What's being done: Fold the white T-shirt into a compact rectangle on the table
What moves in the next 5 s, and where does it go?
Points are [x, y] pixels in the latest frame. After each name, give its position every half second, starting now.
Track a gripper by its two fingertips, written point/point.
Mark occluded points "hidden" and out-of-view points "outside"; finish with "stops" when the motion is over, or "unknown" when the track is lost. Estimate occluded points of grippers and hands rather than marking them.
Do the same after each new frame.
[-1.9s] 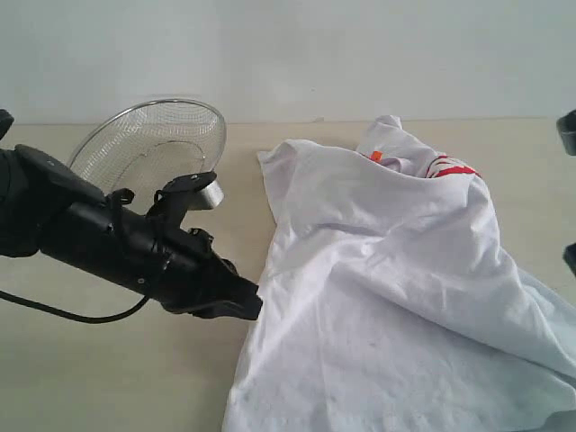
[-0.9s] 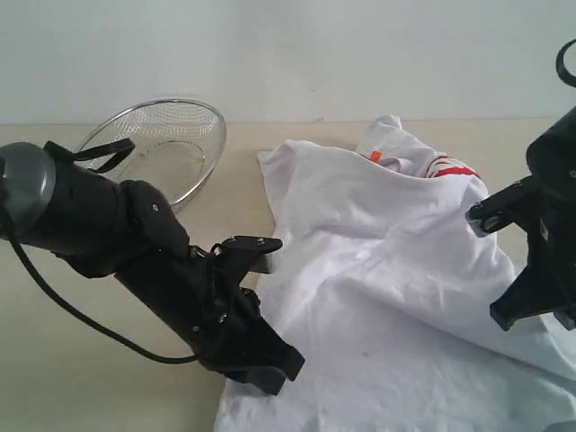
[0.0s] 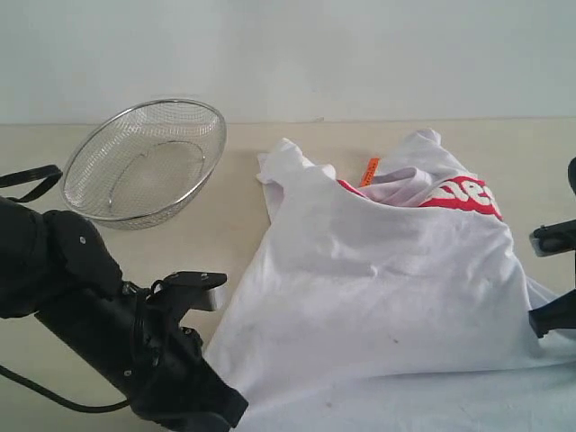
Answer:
wire mesh basket: [144, 163] [144, 163] [144, 163] [144, 163] [143, 163] [140, 161] [135, 158] [129, 157] stops
robot's left gripper: outside [231, 378]/[235, 379] [249, 151]/[252, 151] [266, 162]/[269, 162] [251, 179]/[285, 174] [279, 178]/[309, 158] [238, 182]/[268, 167] [241, 126]/[271, 113] [289, 159]/[321, 145] [285, 189]/[314, 172] [282, 189]/[309, 169]
robot's right gripper: outside outside [496, 257]/[496, 257] [458, 295]/[459, 295] [458, 287]/[458, 287] [457, 283]/[457, 283] stops

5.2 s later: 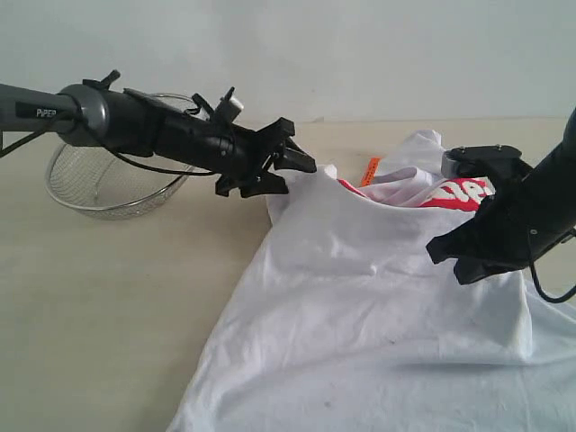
white T-shirt: [385, 315] [385, 315] [375, 311] [360, 304] stops
robot's left gripper: [293, 187]/[319, 166] [298, 198]/[322, 178] [331, 161]/[334, 159] [287, 107]/[290, 106] [275, 140]/[277, 139] [273, 136]/[275, 135] [268, 133]/[271, 133] [252, 135]/[255, 134] [254, 129]/[259, 128] [231, 56]/[257, 53] [242, 110]/[245, 110]
robot's right gripper: [457, 277]/[457, 277] [457, 274]/[457, 274] [457, 273]/[457, 273] [458, 231]/[458, 231] [475, 265]/[475, 265] [532, 393]/[532, 393] outside outside outside [566, 425]/[566, 425] [533, 190]/[533, 190]

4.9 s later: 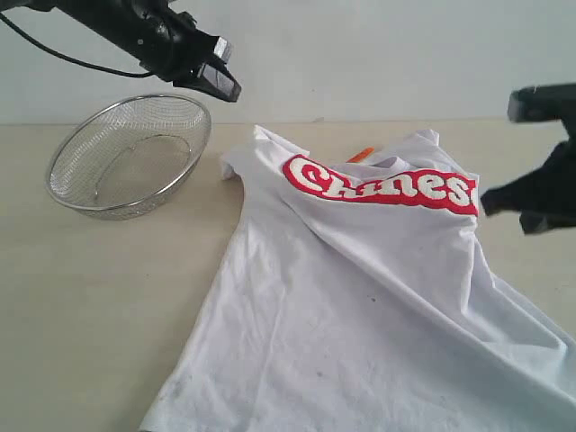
robot's left gripper: [237, 94]/[239, 94] [286, 255]/[288, 255] [270, 313]/[273, 313] [257, 323]/[260, 323] [243, 331]/[245, 331] [239, 333]/[242, 332] [228, 336]/[231, 336] [235, 167]/[237, 167] [273, 118]/[275, 117] [278, 141]/[280, 141] [259, 158]/[261, 159]
robot's right gripper: [529, 239]/[530, 239] [506, 148]/[506, 148] [473, 180]/[473, 180] [455, 193]/[455, 193] [519, 195]/[519, 195] outside outside [460, 108]/[460, 108] [412, 135]/[412, 135] [424, 150]/[424, 150] [449, 176]/[449, 176]

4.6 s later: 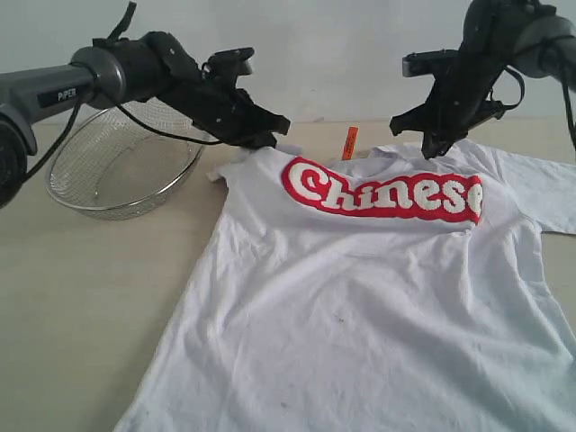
wire mesh basket: [129, 157] [117, 156] [106, 156] stops
robot's left gripper: [274, 146]/[276, 146] [253, 160]/[256, 160] [226, 146]/[228, 146] [222, 116]/[224, 117] [240, 156]/[242, 156] [269, 224]/[271, 225] [259, 240]/[261, 241] [241, 271]/[243, 272] stops
robot's right gripper: [427, 154]/[427, 154] [450, 179]/[450, 179] [465, 179]/[465, 179] [499, 179]/[499, 179] [490, 128]/[491, 128] [457, 236]/[457, 236] [457, 270]/[457, 270] [392, 174]/[392, 174] [324, 144]/[324, 144] [319, 179]/[319, 179] [320, 174]/[320, 174]

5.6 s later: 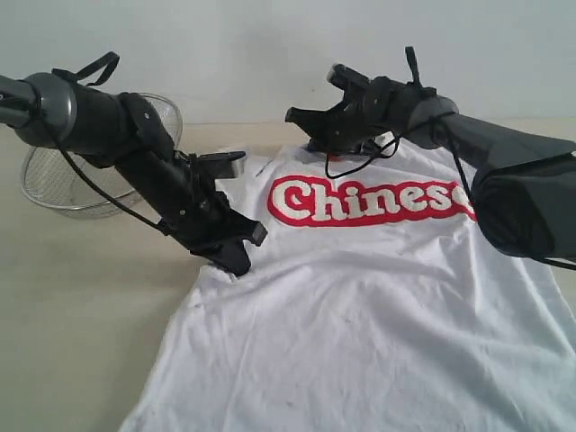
robot's left gripper: [244, 283]/[246, 284] [237, 298]/[240, 298] [237, 295]/[240, 295] [237, 295]/[240, 296] [239, 309]/[241, 310] [239, 306]/[242, 307] [233, 185]/[235, 186] [218, 171]/[220, 172] [234, 140]/[236, 141] [267, 151]/[269, 152] [270, 166]/[272, 166]
robot's right gripper: [311, 146]/[311, 146] [312, 131]/[312, 131] [259, 89]/[259, 89] [287, 158]/[287, 158] [299, 165]/[299, 165] [297, 158]/[297, 158] [298, 133]/[298, 133] [289, 155]/[289, 155] [359, 219]/[359, 219] [371, 255]/[371, 255] [371, 255]/[371, 255]

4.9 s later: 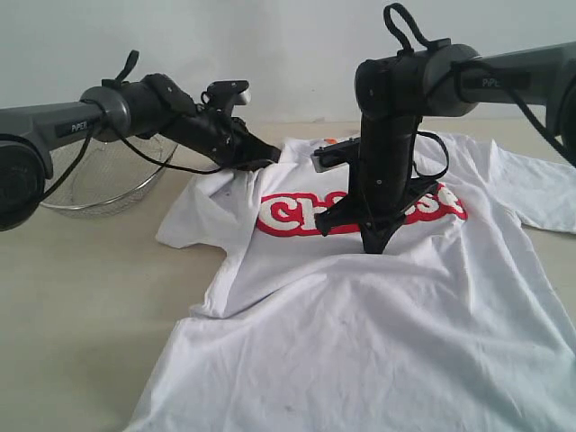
wire mesh basket: [102, 156] [92, 156] [82, 157] [78, 157] [74, 157] stops
robot's left gripper: [270, 165]/[272, 166] [263, 160]/[265, 160] [231, 151]/[233, 152] [233, 116]/[235, 117] [227, 146]/[229, 147] [213, 185]/[215, 185] [238, 248]/[240, 248] [205, 316]/[208, 318] [179, 415]/[183, 416] outside outside
robot's right gripper: [371, 255]/[371, 255] [371, 256]/[371, 256] [374, 259]/[374, 259] [368, 249]/[368, 249] [333, 167]/[333, 167] [337, 193]/[337, 193] [350, 189]/[350, 189] [414, 239]/[414, 239] [462, 387]/[462, 387] [476, 399]/[476, 399] [484, 401]/[484, 401]

